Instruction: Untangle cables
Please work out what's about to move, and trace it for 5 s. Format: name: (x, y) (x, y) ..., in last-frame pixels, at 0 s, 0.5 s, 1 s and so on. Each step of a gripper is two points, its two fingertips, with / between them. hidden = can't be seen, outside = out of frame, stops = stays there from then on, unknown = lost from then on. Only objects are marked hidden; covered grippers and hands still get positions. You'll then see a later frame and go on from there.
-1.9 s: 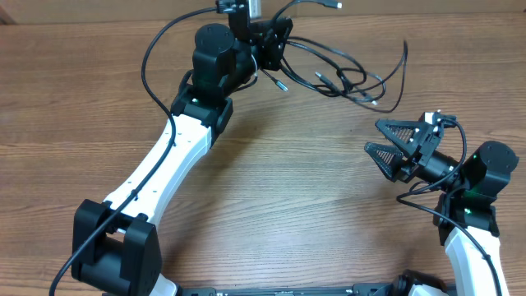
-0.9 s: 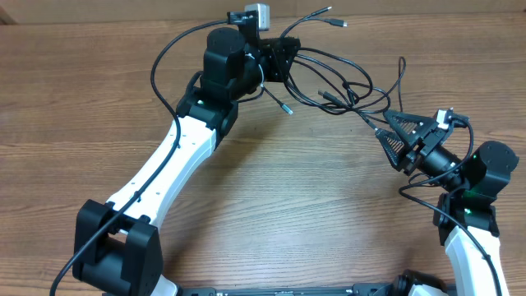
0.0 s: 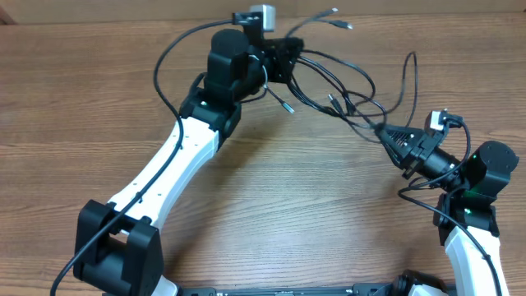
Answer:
black cable: (319, 71) (271, 54) (285, 64) (288, 63) (279, 58) (285, 66) (308, 85) (313, 98) (321, 93) (322, 95) (313, 85)
black cable: (352, 87) (327, 76) (328, 90) (327, 94) (319, 89) (318, 92) (333, 110) (336, 118) (340, 115) (339, 116) (332, 113)
black cable with silver plug: (330, 81) (285, 59) (298, 72) (301, 72) (294, 66) (298, 74) (320, 94) (323, 107) (330, 102) (330, 102) (322, 95)
robot's left gripper: (296, 41)/(298, 41) (243, 26)/(245, 26) (251, 35)/(252, 35) (288, 36)/(289, 36) (250, 30)/(252, 30) (258, 37)/(259, 36) (303, 60)/(304, 60) (304, 69)/(306, 70) (314, 58)/(316, 58) (319, 57)/(320, 58) (328, 49)/(329, 50)
robot's right gripper: (375, 129)/(375, 129) (370, 135)/(370, 135) (376, 124)/(366, 144) (373, 129)/(364, 147) (374, 137)/(368, 171) (372, 121)/(367, 137) (355, 127)/(350, 130) (357, 122)/(355, 123) (354, 122)/(352, 125) (333, 135)/(331, 136) (330, 136)/(330, 138)

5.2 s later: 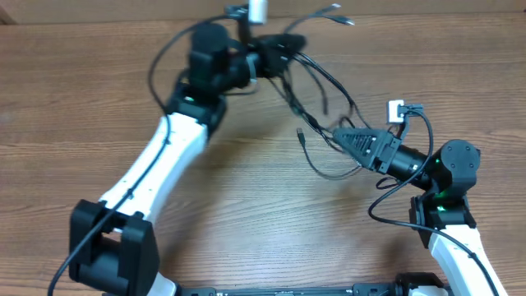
black cable: (309, 81) (268, 82) (278, 86) (270, 74) (238, 91) (224, 122) (217, 126) (216, 117) (215, 114) (213, 112) (209, 111)
black cable: (330, 112) (298, 107) (302, 109) (307, 99) (290, 111) (282, 132) (279, 136) stops
black cable with silver plug: (319, 92) (279, 90) (288, 94) (284, 81) (253, 98) (236, 131) (228, 141) stops
robot's left gripper: (296, 38)/(297, 38) (257, 37)/(258, 37) (265, 40)/(266, 39) (254, 39)/(258, 31) (227, 87)/(245, 55) (185, 138)/(217, 114) (169, 154)/(209, 148) (169, 142)/(209, 142) (150, 66)/(194, 80) (187, 89)/(223, 111) (223, 120)/(247, 148)
robot's right gripper: (335, 133)/(335, 135) (339, 130)/(339, 133) (338, 134)/(337, 136) (334, 144)/(333, 148) (334, 145)/(332, 149) (334, 145)/(332, 149) (334, 144)/(333, 148) stops

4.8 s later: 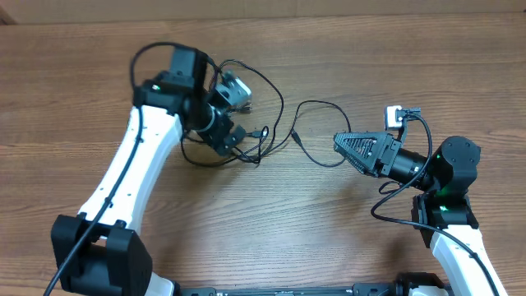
black cable: (210, 111) (207, 112) (207, 112) (207, 112) (207, 112) (207, 112) (207, 112) (211, 107) (224, 81) (228, 54) (213, 41)
black cable: (278, 137) (278, 137) (278, 137) (278, 137) (278, 137) (278, 137) (278, 137) (277, 131) (279, 114) (271, 121) (267, 128)
black cable with silver plug: (225, 141) (225, 141) (225, 141) (225, 141) (225, 141) (226, 142) (227, 142) (230, 136) (244, 117) (257, 136) (262, 150)
robot's left gripper: (215, 113)/(242, 140) (224, 130)/(243, 152) (234, 133)/(254, 162) (235, 142)/(247, 162) (231, 140)/(241, 162) (221, 133)/(235, 160) (229, 145)/(233, 152) (229, 144)/(229, 144) (228, 63)/(228, 63) outside outside

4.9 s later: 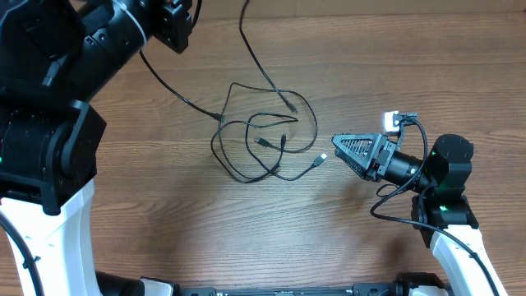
black cable: (220, 39) (185, 48) (150, 54) (148, 57) (156, 56) (87, 78) (71, 87) (72, 92) stops
robot's left gripper: outside outside outside outside outside (28, 30)/(28, 30) (12, 73)/(19, 31) (34, 66)/(42, 26) (76, 105)/(109, 81) (109, 139)/(144, 131) (117, 159)/(151, 154)

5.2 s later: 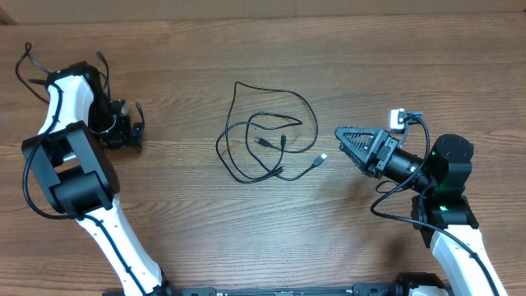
black cable: (72, 94) (66, 76) (64, 69) stops
robot's left gripper: (106, 152)/(141, 148) (95, 121)/(131, 116) (102, 95)/(137, 89) (114, 84)/(147, 74) (115, 74)/(149, 65) (110, 120)/(147, 111) (115, 128)/(150, 120) (114, 118)/(149, 110) (112, 91)/(146, 83) (118, 97)/(151, 89) (115, 121)/(150, 110)

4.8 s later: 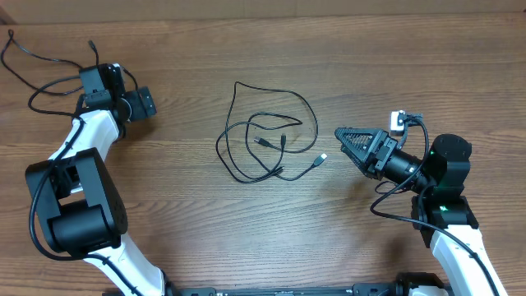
robot's left gripper: (114, 111)/(149, 100) (109, 122)/(144, 111) (112, 126)/(146, 115) (114, 116)/(147, 104) (113, 110)/(146, 99) (111, 101)/(143, 89) (107, 89)/(138, 76) (113, 87)/(144, 75) (98, 87)/(136, 74) (184, 118)/(222, 124) (217, 113)/(253, 119)

